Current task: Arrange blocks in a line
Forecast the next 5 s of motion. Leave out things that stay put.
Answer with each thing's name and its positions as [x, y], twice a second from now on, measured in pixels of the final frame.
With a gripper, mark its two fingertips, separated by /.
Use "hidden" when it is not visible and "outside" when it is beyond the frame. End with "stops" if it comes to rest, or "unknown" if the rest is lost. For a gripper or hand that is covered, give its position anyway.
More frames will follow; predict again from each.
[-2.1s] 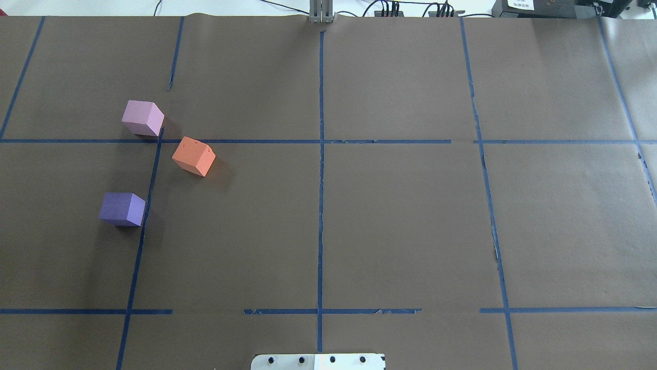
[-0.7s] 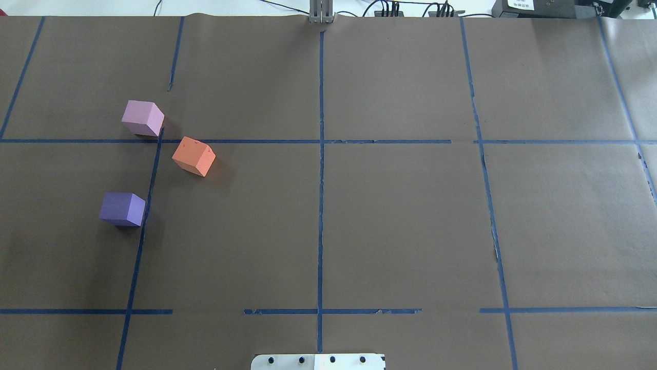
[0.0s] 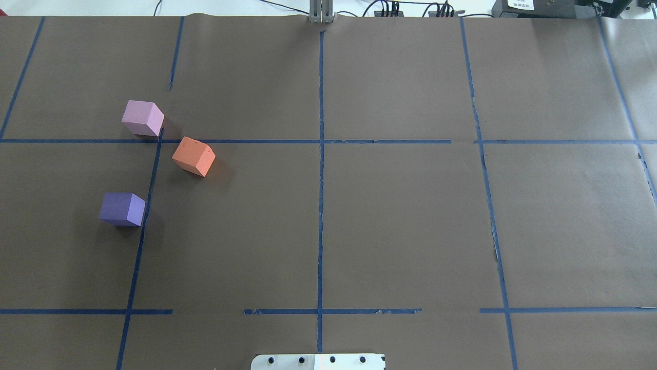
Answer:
orange block: [194, 156] [194, 156] [194, 156] [194, 156] [194, 156] [194, 156] [194, 156] [194, 156] [194, 156] [194, 156] [165, 151]
robot's left gripper: outside [18, 115]/[57, 123] [95, 124]/[131, 133] [138, 133]/[172, 144] [162, 143]/[195, 154] [167, 148]/[199, 159] [170, 148]/[203, 158] [173, 151]/[206, 161] [180, 155]/[211, 165] [182, 156]/[210, 165] [179, 141]/[200, 147]

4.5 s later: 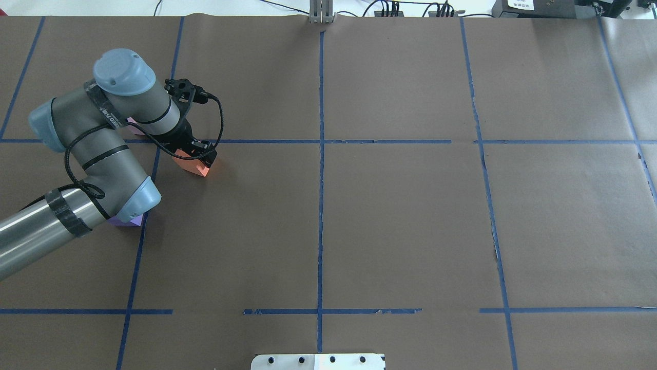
orange block: [194, 156] [163, 151] [131, 145] [115, 145] [116, 152] [120, 154] [124, 154] [126, 156] [129, 158] stops
robot's left gripper: [183, 156]/[210, 165] [177, 138]/[199, 145] [128, 137]/[151, 142] [97, 150]/[120, 155] [102, 158]/[125, 162] [110, 156]/[133, 158] [114, 157]/[136, 159] [117, 158]/[139, 160] [120, 160]/[142, 162] [122, 162]/[144, 164] [119, 162]/[147, 165]

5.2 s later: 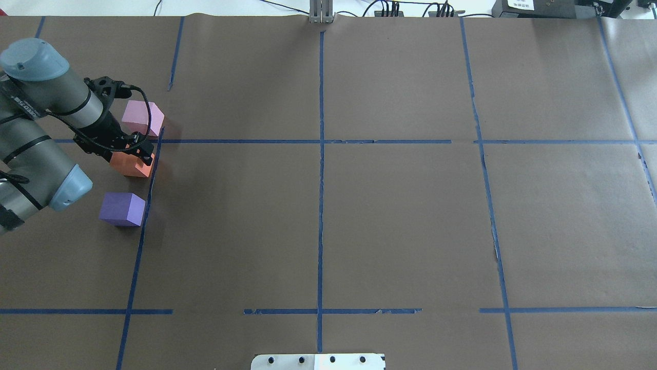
robot's left gripper: [115, 161]/[149, 163] [107, 154]/[143, 155] [68, 127]/[108, 126] outside/[30, 117] outside outside outside outside outside stops

